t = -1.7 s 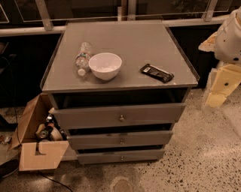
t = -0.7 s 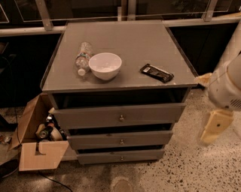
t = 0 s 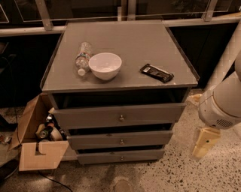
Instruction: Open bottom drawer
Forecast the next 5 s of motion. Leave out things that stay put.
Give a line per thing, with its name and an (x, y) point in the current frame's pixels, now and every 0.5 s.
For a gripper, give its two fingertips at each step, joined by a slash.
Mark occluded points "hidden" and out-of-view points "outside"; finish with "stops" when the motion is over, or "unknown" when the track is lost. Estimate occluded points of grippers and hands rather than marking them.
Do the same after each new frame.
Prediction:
robot gripper with yellow fingers: (188, 99)/(195, 157) (184, 119)/(187, 173) (180, 129)/(182, 180) (178, 133)/(180, 183) (174, 143)/(176, 190) (171, 148)/(171, 190) (169, 152)/(168, 190) (166, 154)/(165, 190) (159, 155)/(159, 190) (158, 157)/(157, 190) (156, 159)/(156, 190)

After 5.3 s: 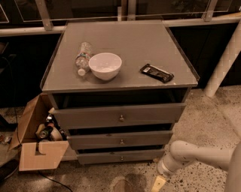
robot gripper with yellow fingers: (153, 160)/(154, 190) (148, 157)/(148, 187) (147, 157)/(146, 188) (145, 157)/(144, 188) (144, 154)/(142, 185) (143, 152)/(140, 181) (142, 149)/(139, 177) (141, 149)/(138, 176) (142, 151)/(139, 181) (142, 153)/(140, 184) (142, 155)/(140, 184)

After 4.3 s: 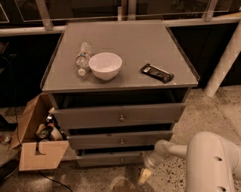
robot gripper with yellow fingers: (142, 153)/(140, 183) (142, 154)/(140, 184) (142, 156)/(141, 185) (142, 155)/(140, 184) (141, 150)/(139, 179) (140, 149)/(139, 177) (140, 149)/(138, 176) (140, 150)/(137, 173) (139, 154)/(137, 168) (138, 156)/(138, 168) (138, 159)/(138, 168)

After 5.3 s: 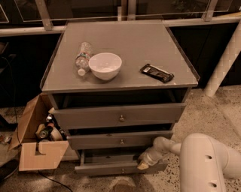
gray wooden drawer: (121, 162) (121, 162) (121, 163) (121, 164) (122, 165) (122, 167) (122, 168) (122, 169) (122, 171) (122, 173) (122, 174)
robot gripper with yellow fingers: (138, 160)/(139, 168) (138, 161)/(139, 168) (139, 163)/(140, 171) (140, 165)/(140, 173) (140, 167)/(141, 175) (141, 170)/(142, 178) (142, 172)/(143, 181) (142, 175)/(143, 184) (143, 178)/(144, 188) (145, 183)/(146, 190) (146, 186)/(147, 190)

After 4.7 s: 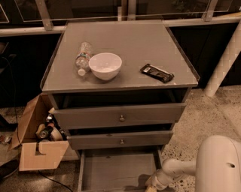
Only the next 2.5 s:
robot gripper with yellow fingers: (146, 185)/(146, 190) (147, 187)/(147, 190) (147, 189)/(148, 190) (148, 190)/(149, 190) (148, 190)/(149, 190) (149, 188)/(149, 190)

